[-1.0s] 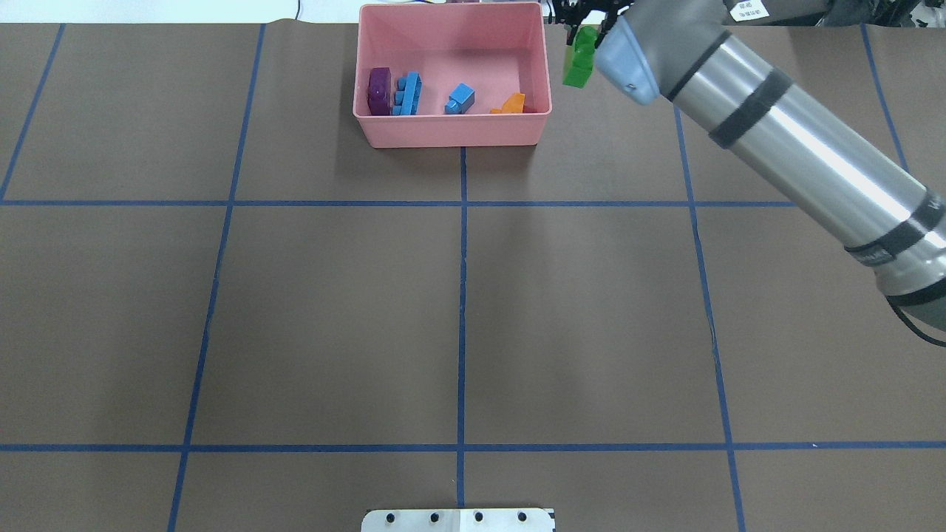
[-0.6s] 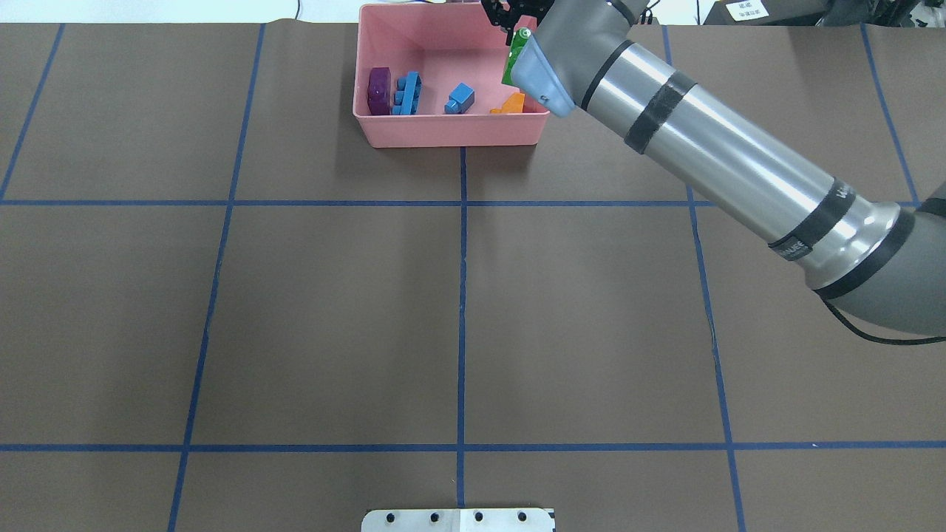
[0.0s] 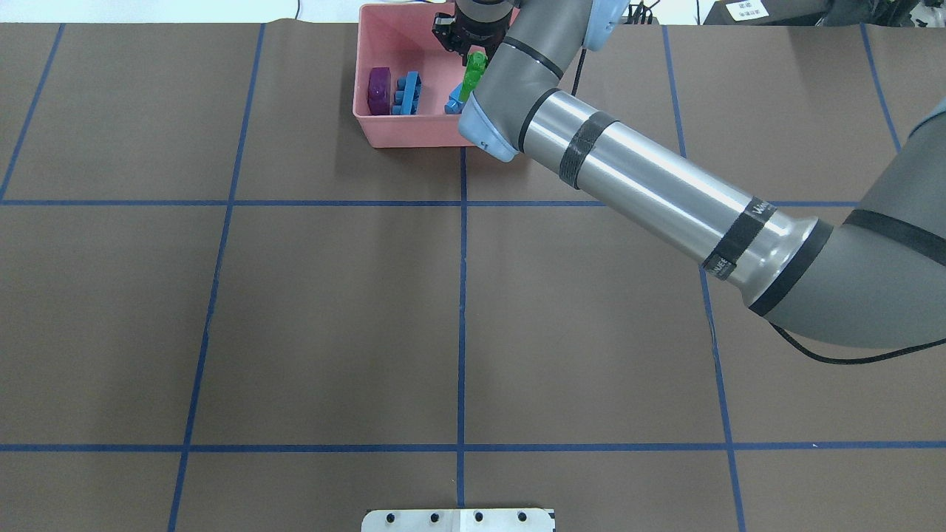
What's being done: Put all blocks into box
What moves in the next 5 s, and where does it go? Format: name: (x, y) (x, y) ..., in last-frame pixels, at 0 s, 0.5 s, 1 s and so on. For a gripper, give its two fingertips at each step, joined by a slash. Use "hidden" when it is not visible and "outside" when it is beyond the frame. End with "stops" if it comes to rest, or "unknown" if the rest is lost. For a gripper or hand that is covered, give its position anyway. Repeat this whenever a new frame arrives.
green block: (473, 78) (462, 93) (460, 102) stops
robot's right gripper: (468, 62)/(488, 66) (450, 64)/(482, 71) (468, 44)/(524, 51) (570, 58)/(630, 58) (767, 97)/(827, 89) outside outside outside outside outside outside

